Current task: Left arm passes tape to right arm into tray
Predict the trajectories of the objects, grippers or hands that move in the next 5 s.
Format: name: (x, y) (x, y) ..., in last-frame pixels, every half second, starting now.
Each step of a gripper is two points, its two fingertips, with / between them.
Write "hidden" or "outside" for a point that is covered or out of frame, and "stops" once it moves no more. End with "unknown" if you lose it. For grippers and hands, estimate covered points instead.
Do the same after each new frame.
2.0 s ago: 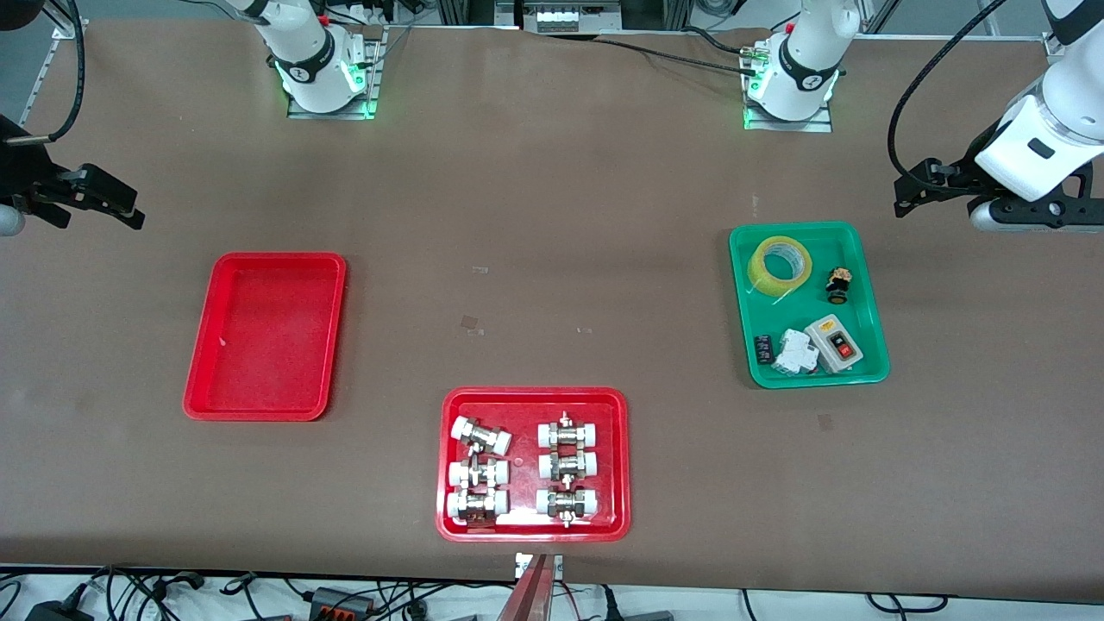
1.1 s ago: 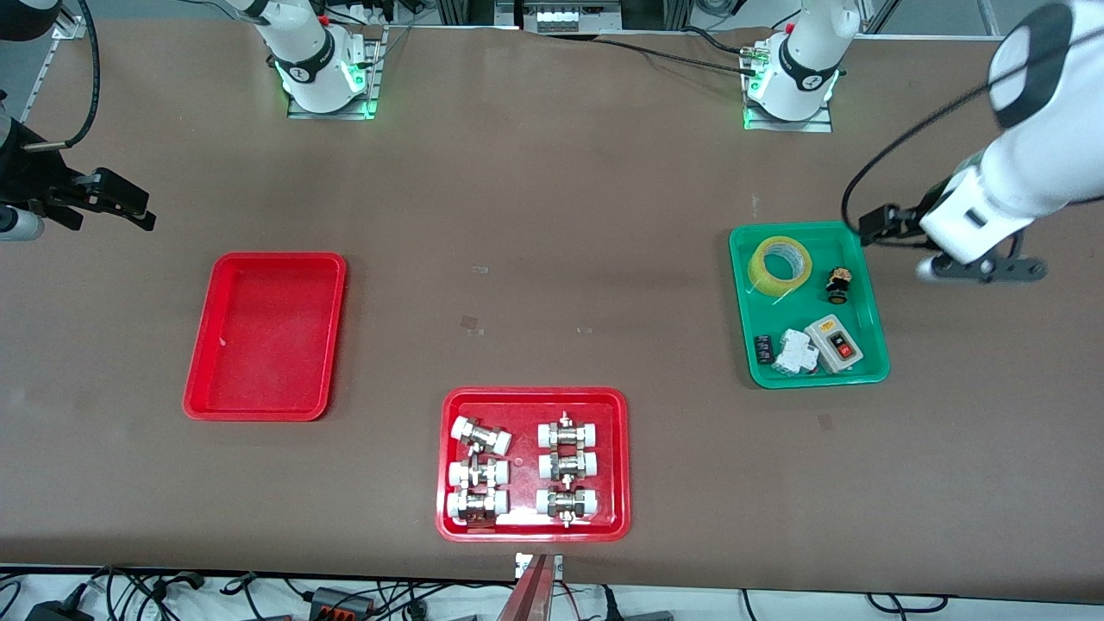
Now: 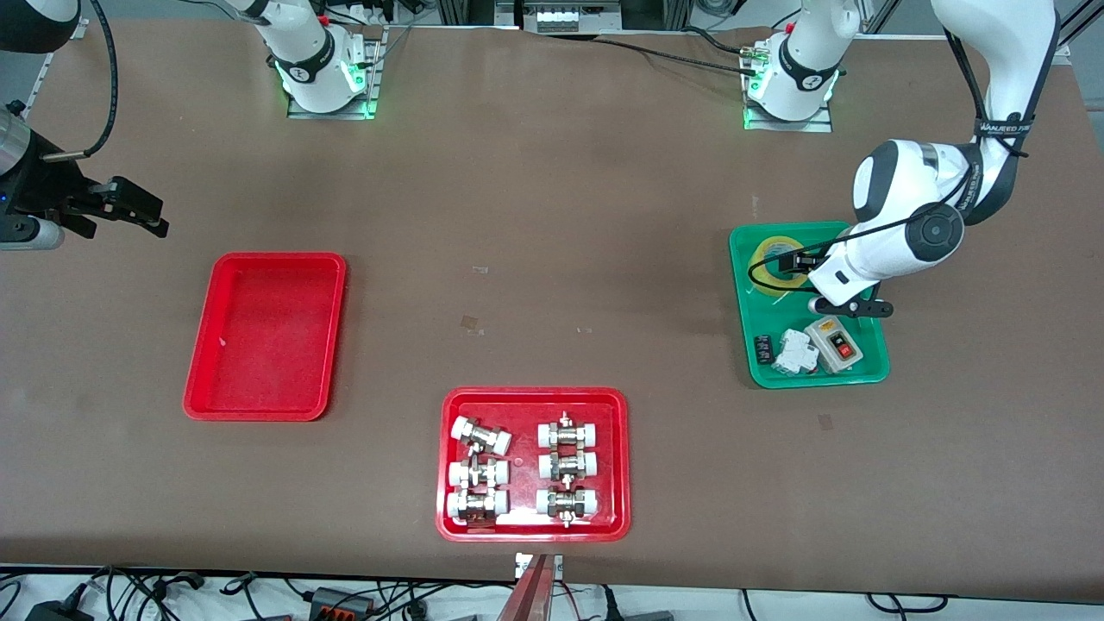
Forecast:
yellow tape roll: (780, 266) (780, 266) (780, 266) (781, 269) (783, 265) (783, 239) (704, 252) (596, 287) (544, 312) (526, 324) (526, 324)
robot's left gripper: (785, 270)/(831, 273) (780, 275)/(824, 277) (781, 270)/(823, 271) (794, 270)/(813, 270) (805, 272)/(815, 272) (840, 241)/(853, 241) (725, 244)/(738, 245) (616, 290)/(628, 292) (565, 310)/(576, 311) (549, 319)/(560, 319) (549, 319)/(560, 319)
robot's right gripper: (95, 232)/(162, 232) (86, 237)/(153, 237) (89, 244)/(155, 245) (87, 244)/(152, 245) (87, 244)/(153, 245) (97, 246)/(162, 247) (214, 263)/(270, 255) (324, 276)/(368, 259) (402, 306)/(433, 279) (452, 320)/(475, 291) (474, 334)/(498, 302)

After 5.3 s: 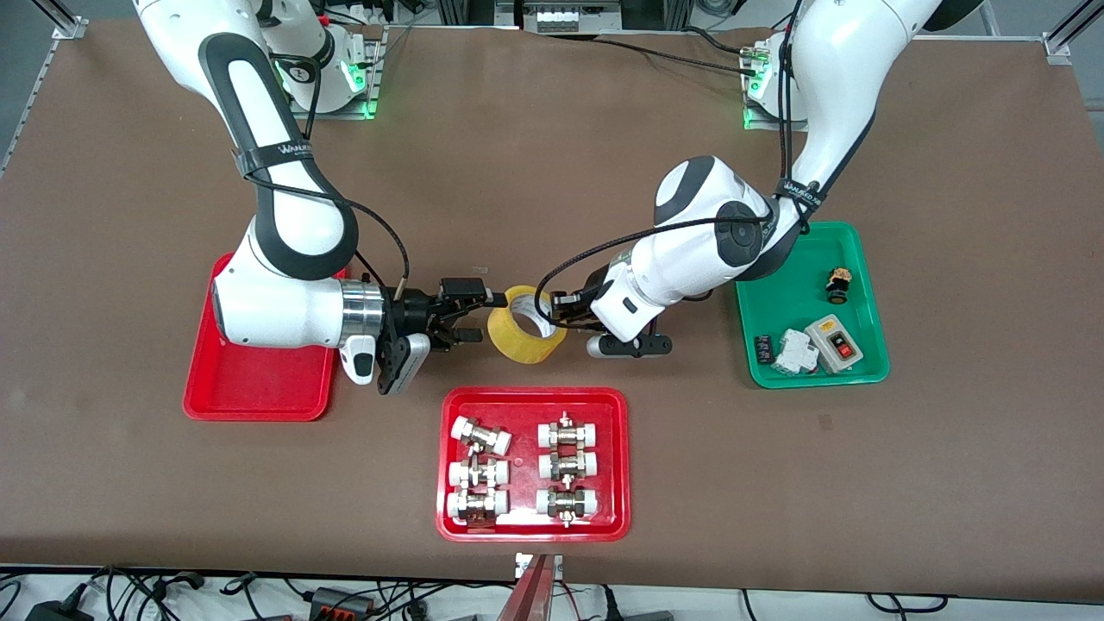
yellow tape roll: (526, 324) (526, 324) (526, 324) (526, 324) (526, 324) (520, 331) (453, 353) (305, 354) (274, 337) stops
robot's left gripper: (550, 319)/(560, 319) (550, 319)/(560, 319) (550, 319)/(560, 319) (550, 319)/(560, 319) (549, 320)/(561, 320) (578, 325)/(622, 324) (709, 282)/(761, 276) (850, 259)/(911, 262) (901, 266)/(969, 266) (923, 273)/(990, 268) (918, 255)/(985, 250)
robot's right gripper: (481, 335)/(505, 303) (488, 340)/(512, 306) (492, 339)/(513, 310) (499, 335)/(513, 316) (499, 335)/(513, 316) (499, 336)/(513, 317) (442, 362)/(455, 346) (266, 364)/(277, 358) (240, 340)/(246, 337) (253, 335)/(259, 332) (253, 342)/(258, 338)

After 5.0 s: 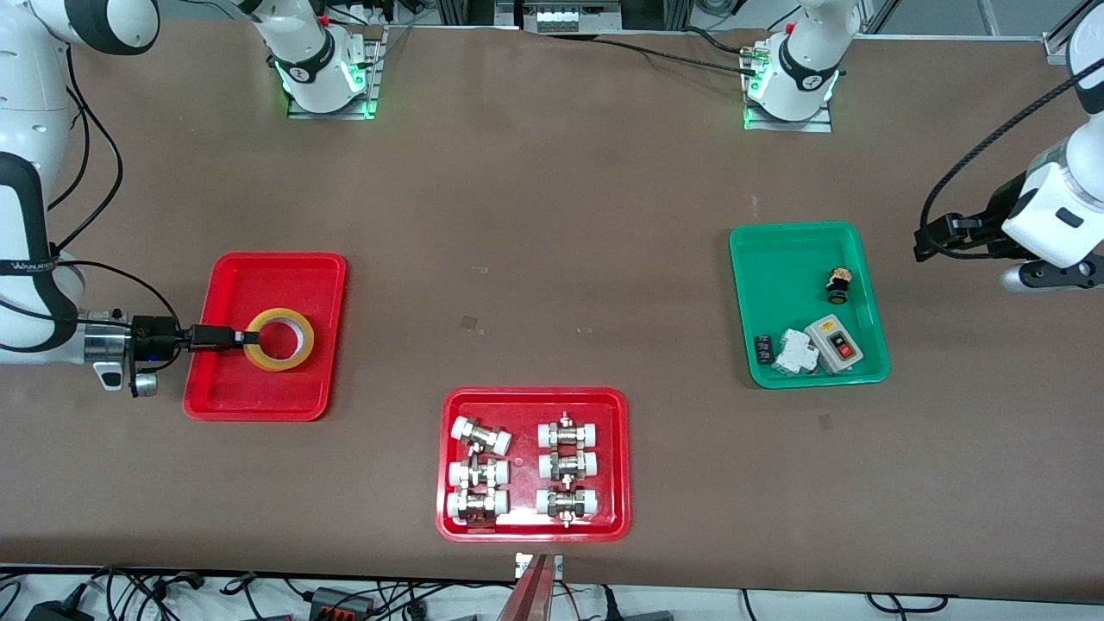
yellow tape roll: (278, 340) (253, 347) (245, 347) (247, 350) (247, 354) (243, 363) stops
robot's right gripper: (253, 342)/(258, 338) (232, 349)/(242, 341) (232, 349)/(242, 339) (214, 361)/(240, 342) (227, 367)/(256, 343) (199, 388)/(234, 356) (163, 398)/(213, 366) (122, 310)/(181, 306) (47, 288)/(116, 287) (17, 295)/(93, 299) (21, 275)/(96, 277)

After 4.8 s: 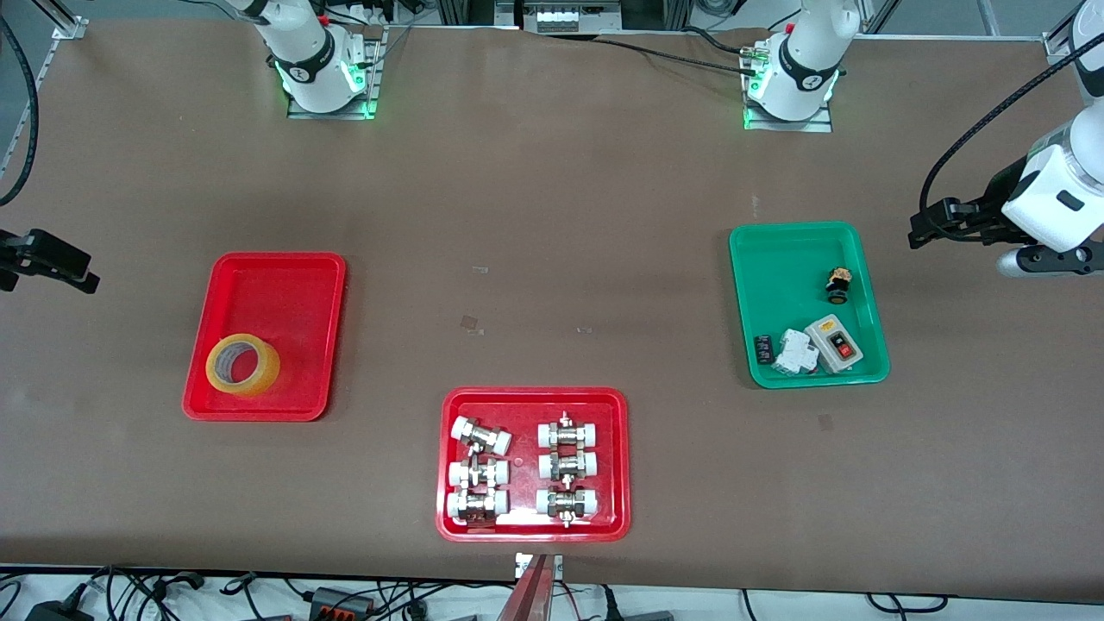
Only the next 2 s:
robot's right gripper: (16, 284)/(92, 287) (35, 251)/(108, 253) (52, 222)/(123, 223) stops

